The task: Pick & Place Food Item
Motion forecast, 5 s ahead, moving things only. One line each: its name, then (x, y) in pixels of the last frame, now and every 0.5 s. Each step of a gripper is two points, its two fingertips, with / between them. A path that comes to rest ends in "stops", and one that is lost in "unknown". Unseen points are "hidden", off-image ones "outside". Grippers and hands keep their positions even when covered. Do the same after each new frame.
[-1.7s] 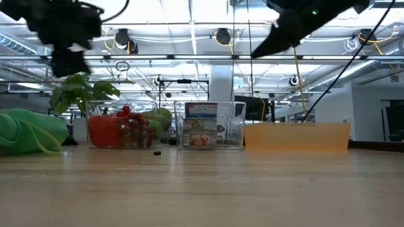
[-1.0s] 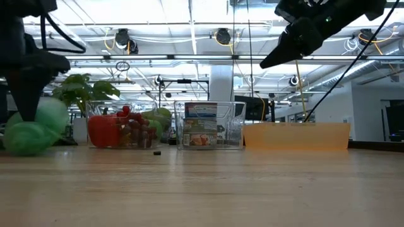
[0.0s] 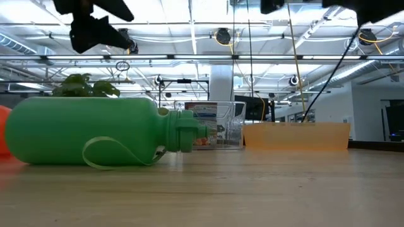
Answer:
green water bottle: (98, 131) (111, 132) (127, 120) (177, 84) (240, 63) (263, 84) (286, 105) (286, 110) (287, 108) stops
orange water bottle: (2, 131) (9, 130) (13, 130) (11, 130) (6, 130) (7, 130) (7, 130) (5, 131) stops
robot's left gripper: (130, 47)/(132, 20) (135, 41)/(135, 14) (135, 40)/(134, 13) (142, 35)/(140, 11) (157, 33)/(160, 19) (160, 43)/(164, 31) (160, 43)/(164, 32) (159, 44)/(164, 33) (158, 46)/(163, 35) stops
robot's right gripper: outside (124, 44)/(138, 55) (125, 148)/(138, 137) (163, 88)/(164, 89) (260, 84)/(264, 79) (298, 114)/(294, 102) (302, 122)/(292, 107) (296, 115)/(287, 97) (292, 113)/(294, 95) (288, 117)/(296, 107) (281, 114)/(292, 114)

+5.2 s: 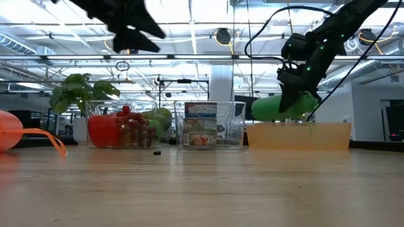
green water bottle: (284, 107) (295, 113) (300, 130) (300, 134) stops
orange water bottle: (2, 131) (5, 131) (3, 131) (3, 131) (5, 131) (43, 130) (90, 130) (94, 129) (76, 130) (94, 130) (95, 131)
robot's left gripper: (159, 50)/(164, 37) (210, 45)/(214, 30) (215, 53)/(219, 40) (92, 72)/(95, 59) outside outside/(25, 112) (117, 78)/(128, 56) (133, 68)/(138, 44) (63, 113)/(80, 98) (109, 137)/(125, 126) (133, 128)/(146, 118)
robot's right gripper: (277, 111)/(289, 115) (294, 116)/(301, 111) (293, 111)/(306, 109) (269, 51)/(275, 67) outside/(258, 22) outside outside outside/(211, 19) (189, 28)/(183, 44) (199, 37)/(189, 53) (160, 42)/(166, 63)

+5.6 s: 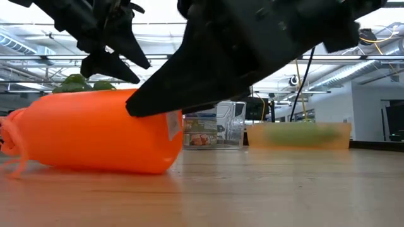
green water bottle: (300, 134) (300, 134) (300, 134) (300, 134) (300, 134) (301, 134) (307, 134) (314, 134) stops
orange water bottle: (96, 131) (101, 118) (124, 88) (183, 95) (241, 103) (288, 111) (286, 120) (284, 128) (282, 134) stops
robot's left gripper: (141, 81)/(150, 65) (142, 81)/(151, 65) (135, 10)/outside outside outside outside outside outside outside (108, 14)/outside (102, 39)/(96, 23)
robot's right gripper: (119, 98)/(142, 107) (124, 114)/(145, 115) (149, 65)/(161, 73) (233, 33)/(239, 37) (289, 69)/(295, 64) (296, 104)/(300, 94) (301, 116)/(299, 103) (296, 112)/(302, 101) (283, 62)/(296, 65) (298, 27)/(299, 45) (304, 20)/(298, 41)

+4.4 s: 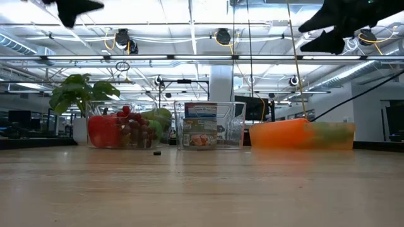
robot's left gripper: (105, 3)/outside (105, 34)/(98, 17) (103, 62)/(97, 48) (105, 69)/(99, 56) stops
robot's right gripper: (299, 30)/(302, 47) (303, 18)/(297, 39) (305, 41)/(297, 60) (309, 51)/(299, 68) (319, 41)/(306, 57) (316, 65)/(305, 77) stops

